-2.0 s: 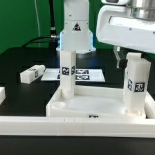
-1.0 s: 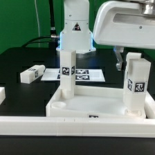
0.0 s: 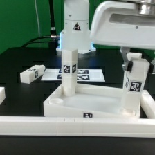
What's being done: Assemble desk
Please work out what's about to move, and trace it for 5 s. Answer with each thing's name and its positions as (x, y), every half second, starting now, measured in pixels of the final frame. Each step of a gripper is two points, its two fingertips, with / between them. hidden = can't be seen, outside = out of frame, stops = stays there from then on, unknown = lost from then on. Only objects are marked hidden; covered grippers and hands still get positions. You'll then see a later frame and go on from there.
white desk leg: (135, 86) (133, 87) (135, 87) (135, 87) (137, 87) (139, 87) stops
white desk top with attached legs: (95, 103) (97, 104) (98, 105) stops
gripper: (132, 71)/(147, 72) (127, 72)/(142, 74) (128, 72)/(141, 75) (128, 71)/(136, 74) (134, 71)/(136, 74) (130, 69)/(144, 77) (126, 70)/(152, 76) (124, 70)/outside (125, 71)/outside (130, 72)/(151, 73) (133, 72)/(148, 73)

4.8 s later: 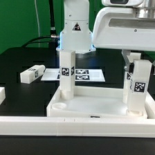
gripper: (133, 72)/(148, 73) (134, 72)/(148, 74) (134, 72)/(147, 75) (138, 72)/(146, 76) (140, 73)/(145, 76) (135, 70)/(154, 78) (129, 71)/outside (128, 71)/outside (129, 72)/outside (136, 73)/(150, 73) (134, 73)/(149, 74)

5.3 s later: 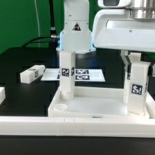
white desk leg: (139, 89) (142, 89) (144, 89) (144, 89) (144, 89) (144, 89) (144, 89) (143, 89) stops
white desk top with attached legs: (99, 105) (101, 107) (102, 107) (102, 107) (102, 107) (102, 107) (102, 107) (101, 107) (100, 106) (100, 105) (101, 106)
gripper: (133, 73)/(148, 74) (138, 72)/(151, 75) (141, 73)/(150, 76) (137, 71)/(153, 77) (130, 71)/outside (127, 72)/outside (127, 73)/outside (130, 74)/outside (135, 73)/(150, 74) (135, 73)/(150, 75) (138, 74)/(150, 76)

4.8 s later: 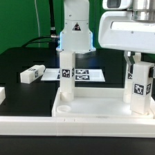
gripper: (137, 74)/(151, 76) (138, 74)/(148, 77) (138, 73)/(149, 78) (132, 73)/outside (130, 74)/outside (129, 75)/outside (130, 75)/outside (139, 75)/(153, 75) (139, 75)/(153, 75) (136, 75)/(152, 77) (138, 75)/(150, 78)

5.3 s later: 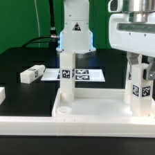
gripper: (138, 75)/(147, 78) (139, 74)/(147, 79) (132, 73)/outside (131, 73)/outside (130, 74)/outside (131, 75)/outside (136, 75)/(151, 76) (136, 75)/(151, 77) (135, 75)/(149, 77) (138, 74)/(147, 78) (136, 73)/(149, 79)

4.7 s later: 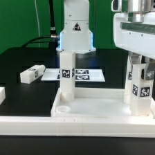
white desk leg: (142, 91) (143, 91) (143, 91) (143, 91) (143, 91) (142, 91) (135, 91) (123, 89) (127, 88) (133, 86) (133, 86)
white desk top with attached legs: (101, 106) (101, 106) (101, 106) (101, 106) (101, 106) (100, 106) (97, 103) (93, 98) (93, 100) (95, 102) (95, 102)
gripper: (138, 74)/(146, 78) (132, 72)/(153, 80) (132, 74)/outside (131, 75)/outside (127, 77)/outside (134, 77)/(149, 77) (131, 76)/(146, 77) (119, 75)/(133, 78) (111, 72)/(138, 79) (87, 44)/(116, 47) (80, 44)/(108, 47)

